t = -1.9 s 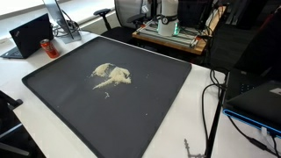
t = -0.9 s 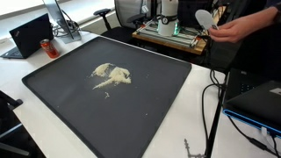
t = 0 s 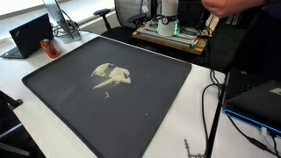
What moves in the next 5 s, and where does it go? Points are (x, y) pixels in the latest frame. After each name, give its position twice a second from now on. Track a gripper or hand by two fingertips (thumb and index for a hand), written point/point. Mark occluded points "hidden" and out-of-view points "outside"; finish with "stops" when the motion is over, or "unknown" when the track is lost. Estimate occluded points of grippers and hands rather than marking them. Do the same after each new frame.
white plastic scraper: hidden hidden hidden hidden hidden hidden (137, 10) (116, 31) (106, 45) (103, 54) (106, 60)
human hand: (205, 0)/(202, 1) (206, 1)/(202, 2) (208, 12)/(202, 18) outside outside outside outside (244, 1)/(243, 8) (250, 3)/(249, 9) (260, 5)/(258, 12) (267, 9)/(266, 19)
gripper: outside outside outside outside (161, 2)/(161, 2) (162, 1)/(163, 1) (144, 11)/(145, 11) (118, 36)/(118, 36) (109, 54)/(110, 55) (109, 61)/(109, 61) (112, 62)/(113, 62)

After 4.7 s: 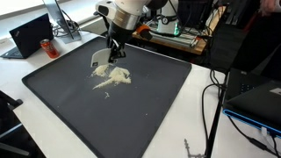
white plastic scraper: (102, 57) (108, 61) (113, 64) (115, 64) (117, 63) (110, 58) (97, 48) (90, 43) (87, 44) (84, 46) (82, 49)
human hand: (263, 5)/(261, 12) (268, 11)/(268, 22) (271, 12)/(273, 25) (271, 10)/(274, 21) (264, 7)/(267, 17) (243, 1)/(247, 10) outside outside outside outside outside
gripper: (110, 61)/(110, 62) (114, 62)/(115, 63) (116, 65)/(116, 66) (118, 64)/(118, 64) (120, 60)/(121, 61) (116, 56)/(116, 57) (102, 45)/(102, 46) (95, 43)/(96, 43) (94, 43)/(95, 43) (90, 45)/(91, 45) (88, 51)/(89, 51)

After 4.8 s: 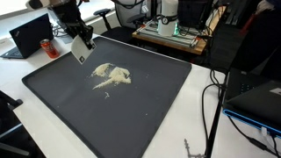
white plastic scraper: (83, 49) (80, 49) (78, 50) (80, 52) (93, 55) (93, 52) (93, 49) (96, 48) (99, 46) (101, 42) (105, 41)
gripper: (89, 48)/(90, 48) (84, 53)/(85, 53) (80, 53)/(80, 53) (88, 55)/(88, 55) (101, 58)/(101, 58) (102, 56)/(103, 56) (100, 52)/(100, 52) (104, 51)/(104, 51) (107, 51)/(107, 51) (106, 47)/(107, 47) (110, 43)/(110, 43)

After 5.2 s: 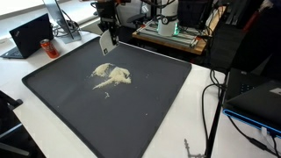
white plastic scraper: (108, 42) (113, 46) (114, 51) (116, 57) (118, 64) (118, 68) (119, 71) (121, 72) (125, 72) (128, 71) (130, 69)
gripper: (113, 44)/(114, 44) (118, 48)/(118, 48) (117, 52)/(117, 52) (118, 58)/(118, 58) (119, 65)/(120, 65) (120, 68)/(120, 68) (120, 70)/(121, 70) (122, 70)/(122, 70) (125, 71)/(126, 71) (127, 70)/(128, 70) (130, 69)/(131, 68)

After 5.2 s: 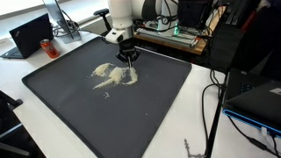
white plastic scraper: (130, 68) (132, 58) (141, 53) (152, 54) (157, 61) (156, 65) (154, 68) (150, 63) (147, 58) (141, 51) (130, 41)
gripper: (130, 67)/(131, 67) (130, 59)/(130, 59) (138, 55)/(139, 55) (148, 54)/(148, 54) (153, 59)/(154, 59) (150, 65)/(151, 65) (149, 64)/(150, 64) (149, 63)/(149, 63) (148, 58)/(149, 58) (138, 49)/(139, 49) (132, 43)/(132, 43)

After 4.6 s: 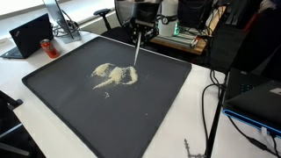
white plastic scraper: (138, 48) (128, 39) (115, 30) (104, 25) (96, 24) (90, 24) (93, 26) (95, 27) (95, 29) (93, 30) (93, 32)
gripper: (136, 48)/(136, 48) (130, 41)/(131, 41) (118, 33)/(119, 33) (109, 29)/(110, 29) (102, 29)/(102, 29) (96, 30)/(97, 30) (98, 30)/(98, 30) (102, 32)/(102, 32) (100, 34)/(101, 34) (99, 35)/(100, 35) (100, 36)/(100, 37)

